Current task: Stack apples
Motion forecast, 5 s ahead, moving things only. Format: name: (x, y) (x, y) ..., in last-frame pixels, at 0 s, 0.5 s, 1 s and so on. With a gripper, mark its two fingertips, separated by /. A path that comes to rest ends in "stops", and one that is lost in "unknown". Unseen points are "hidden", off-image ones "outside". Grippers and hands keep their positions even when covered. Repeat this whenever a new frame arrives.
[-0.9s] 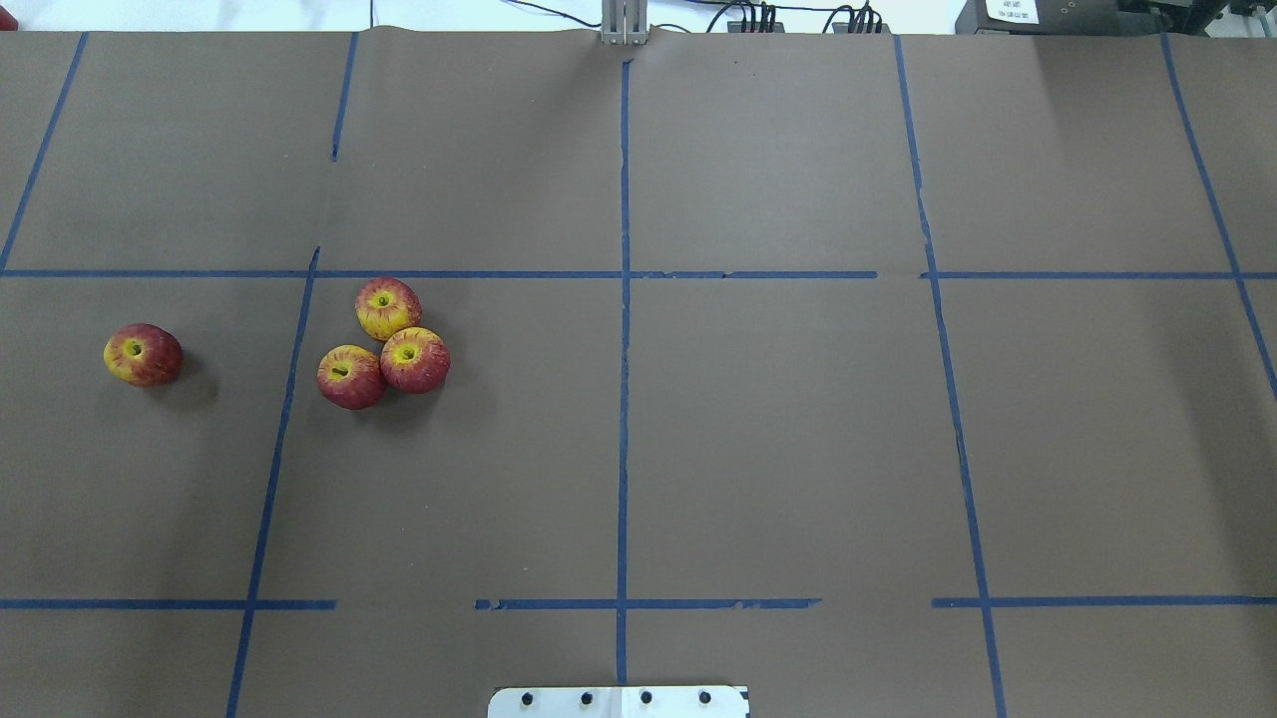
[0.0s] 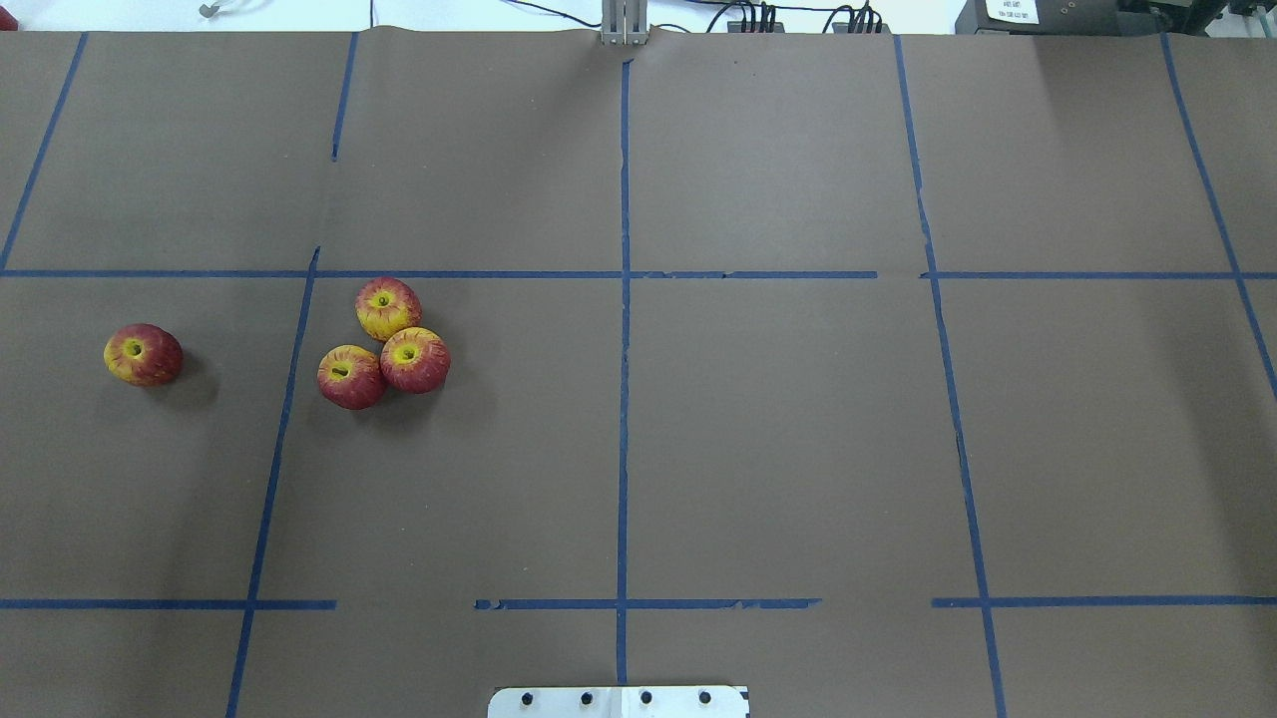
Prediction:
red-yellow apple: (144, 355) (144, 355) (144, 355) (144, 355) (144, 355) (144, 355) (157, 339) (230, 297) (307, 302) (356, 320) (371, 330)
black robot gripper: outside outside outside (6, 335)/(24, 291) (74, 348)/(93, 302) (119, 368)/(146, 322) (137, 356)/(167, 312) (207, 312)/(240, 270) (283, 316)/(318, 274) (332, 334)/(368, 292) (348, 346)/(384, 302)

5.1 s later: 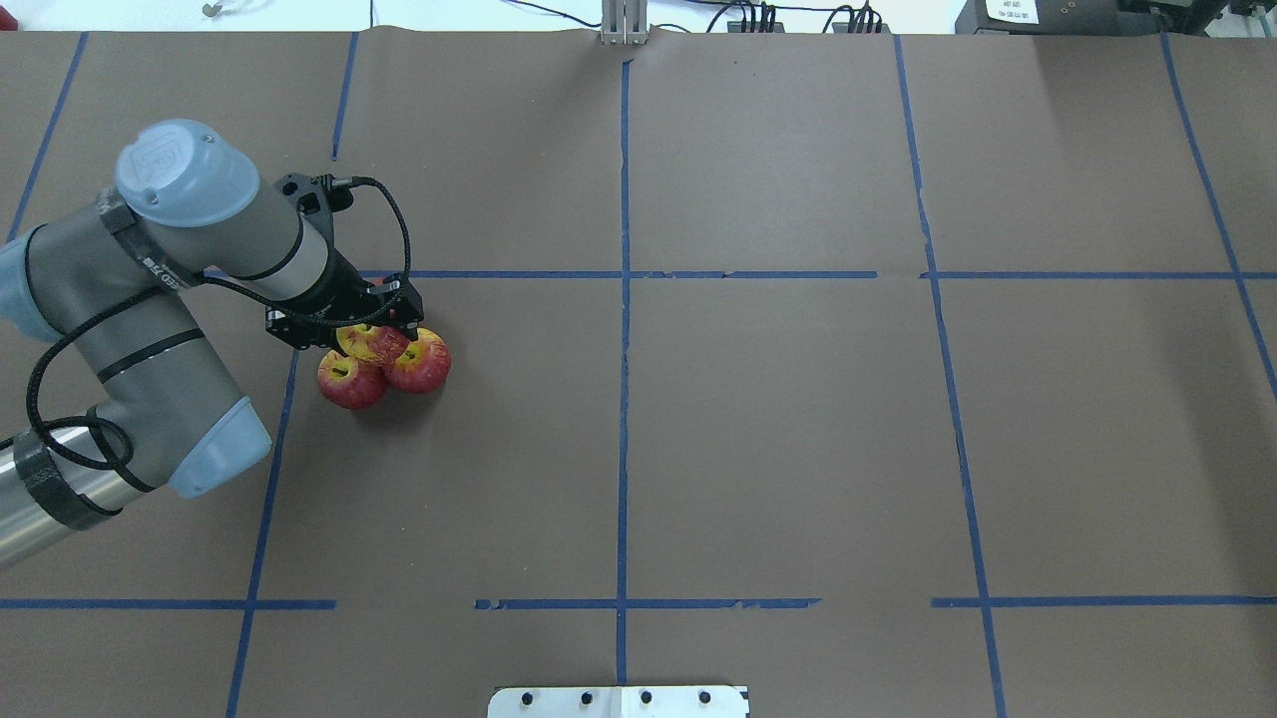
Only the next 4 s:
black robot gripper: (349, 347)/(385, 303) (298, 314)/(327, 266) (185, 268)/(211, 218) outside outside outside outside outside outside

